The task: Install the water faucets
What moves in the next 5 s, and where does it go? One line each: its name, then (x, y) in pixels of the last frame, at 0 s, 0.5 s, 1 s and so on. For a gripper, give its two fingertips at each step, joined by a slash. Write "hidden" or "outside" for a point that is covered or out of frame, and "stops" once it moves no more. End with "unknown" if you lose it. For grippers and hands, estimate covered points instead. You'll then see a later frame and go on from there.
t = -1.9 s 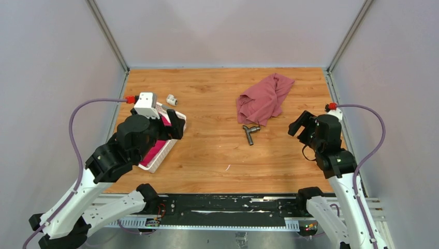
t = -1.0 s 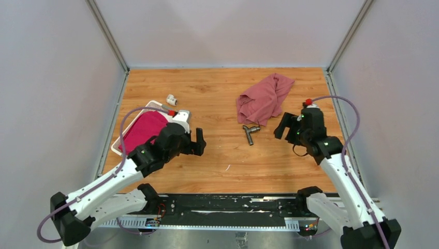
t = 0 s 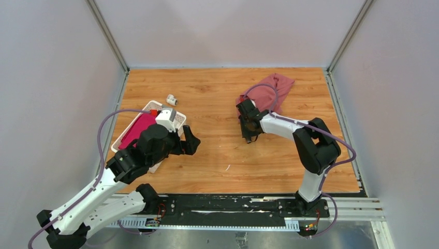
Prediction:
dark metal faucet: (250, 133) (264, 155) hidden (265, 156) (259, 151) (254, 146) (249, 142) (247, 142) (246, 142) (243, 142) (240, 139)
robot's left gripper: (179, 137)/(199, 139) (187, 140)/(206, 142) (192, 142)/(211, 143) (191, 140)/(210, 141) (201, 141)/(219, 144) (205, 140)/(222, 145) (221, 142)/(234, 140) (234, 144)/(242, 137) (239, 144)/(242, 140) (238, 143)/(240, 141) (229, 138)/(230, 139)
robot's right gripper: (245, 136)/(249, 135) (259, 156)/(264, 156) (239, 159)/(253, 162) (258, 143)/(276, 145) (269, 160)/(284, 162) (264, 154)/(268, 154) (253, 148)/(257, 148) (249, 148)/(253, 148) (248, 149)/(252, 149) (243, 145)/(258, 144) (248, 133)/(260, 133)

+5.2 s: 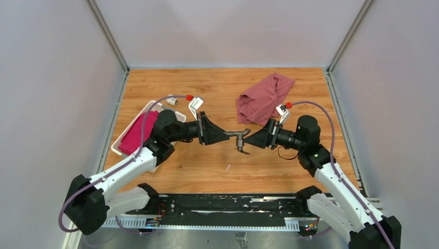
dark metal faucet: (239, 138) (239, 141) (239, 144) (241, 145) (240, 144) (239, 142) (239, 142) (239, 142) (239, 142) (247, 138) (256, 137)
robot's left gripper: (228, 135)/(229, 136) (232, 136)/(232, 138) (232, 137)/(232, 139) (228, 130)/(231, 137) (224, 129)/(226, 135) (227, 136)/(228, 139) (228, 136)/(228, 138) (228, 136)/(228, 137) (228, 135)/(228, 136) (223, 129)/(224, 132) (184, 98)/(199, 94)
robot's right gripper: (245, 140)/(251, 140) (238, 146)/(239, 142) (231, 143)/(231, 140) (233, 143)/(232, 141) (233, 143)/(234, 141) (232, 140)/(232, 139) (232, 140)/(232, 139) (232, 141)/(232, 139) (231, 139)/(231, 138) (233, 137)/(233, 137) (252, 132)/(256, 133)

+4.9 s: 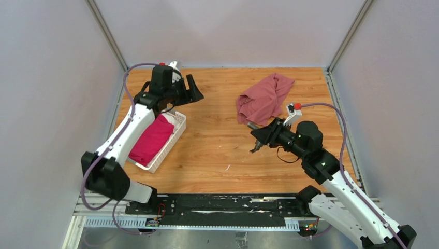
dark metal faucet: (256, 136) (256, 141) (253, 139) (251, 139) (251, 139) (252, 138) (251, 139) (252, 139) (257, 139) (266, 146) (271, 153)
white plastic pipe fitting: hidden (171, 100) (172, 100) (173, 102) (176, 105) (177, 105) (177, 105) (184, 107) (201, 106) (216, 133) (231, 147)
robot's left gripper: (188, 99)/(202, 96) (171, 89)/(186, 88) (164, 95)/(178, 93) (169, 98)/(175, 97) (175, 89)/(175, 89) (167, 91)/(185, 91) (171, 104)/(184, 105) (178, 106)/(186, 106) (198, 98)/(206, 99) (217, 130)/(224, 134) (234, 144)/(240, 151)
robot's right gripper: (251, 131)/(255, 132) (251, 138)/(256, 138) (248, 136)/(253, 136) (246, 136)/(251, 136) (246, 135)/(251, 135) (247, 135)/(251, 135) (246, 136)/(250, 136) (246, 136)/(250, 136) (251, 135)/(256, 135) (262, 142)/(267, 142) (266, 149)/(271, 149)

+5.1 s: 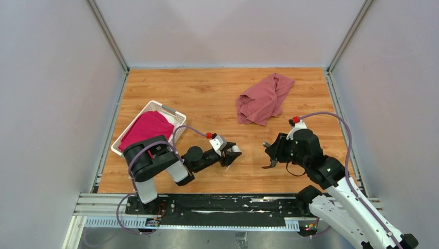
dark metal faucet: (272, 154) (272, 155) (272, 155) (270, 155) (267, 154) (265, 153) (266, 154) (266, 155) (266, 156) stops
white plastic pipe fitting: (235, 149) (234, 155) (232, 158) (232, 159) (232, 159) (232, 159) (232, 159) hidden hidden (223, 159) (222, 160)
robot's left gripper: (237, 144)/(242, 151) (237, 149)/(242, 156) (231, 146)/(241, 162) (224, 127)/(241, 137) (211, 146)/(230, 145) (221, 163)/(239, 153) (224, 168)/(238, 157) (224, 164)/(234, 157) (211, 165)/(228, 160) (211, 154)/(227, 153) (214, 157)/(226, 156)
robot's right gripper: (267, 150)/(272, 150) (267, 151)/(272, 151) (267, 151)/(272, 151) (266, 151)/(271, 152) (262, 149)/(267, 150) (261, 149)/(265, 149) (261, 151)/(266, 151) (262, 151)/(267, 151) (261, 152)/(266, 152) (259, 153)/(264, 153) (257, 153)/(262, 154)

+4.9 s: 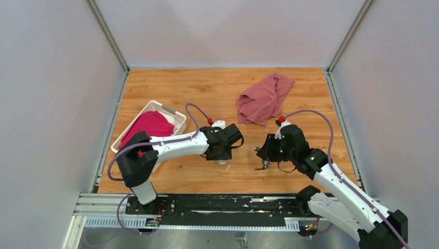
dark metal faucet: (263, 157) (263, 157) (263, 157) (263, 157) (263, 157) (258, 154) (261, 158) (265, 148) (251, 143) (243, 156) (240, 175)
white plastic pipe fitting: (222, 160) (222, 160) (221, 160) (222, 160) (222, 159) (230, 138) (234, 151) (222, 135) (217, 130) (217, 139) (217, 152)
robot's left gripper: (214, 157)/(226, 156) (215, 158)/(225, 157) (216, 159)/(225, 158) (217, 159)/(227, 158) (218, 158)/(225, 158) (225, 138)/(231, 139) (234, 154)/(235, 153) (228, 138)/(228, 135) (220, 135)/(221, 130) (219, 134)/(219, 130) (219, 154)/(219, 151)
robot's right gripper: (258, 154)/(263, 154) (257, 153)/(262, 154) (257, 153)/(262, 153) (257, 153)/(262, 153) (257, 153)/(262, 153) (251, 152)/(255, 150) (250, 156)/(253, 151) (257, 145)/(261, 139) (246, 138)/(251, 132) (243, 150)/(245, 147) (234, 169)/(235, 168)

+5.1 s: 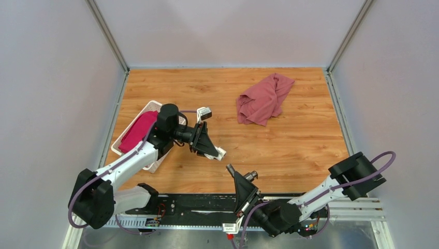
dark metal faucet: (240, 177) (238, 183) (236, 183) (235, 185) (237, 186) (238, 186) (238, 187) (239, 187) (237, 188) (237, 185) (237, 179)
white plastic pipe fitting: (217, 154) (215, 164) (215, 171) (215, 174) (216, 176) (217, 176) (218, 177) (219, 177) (219, 176) (221, 171) (223, 164)
robot's left gripper: (218, 157)/(218, 154) (216, 168)/(215, 165) (216, 175)/(216, 172) (216, 177)/(216, 175) (217, 180)/(217, 177) (218, 179)/(218, 177) (219, 181)/(219, 179) (220, 181)/(220, 179) (220, 180)/(220, 179) (222, 175)/(221, 174) (224, 171)/(224, 170)
robot's right gripper: (232, 174)/(233, 173) (229, 181)/(230, 180) (227, 182)/(227, 182) (226, 185)/(226, 185) (228, 187)/(229, 187) (230, 186)/(230, 185) (230, 187)/(230, 186) (230, 187)/(231, 184) (229, 187)/(231, 183) (228, 184)/(232, 178) (229, 179)/(234, 173)

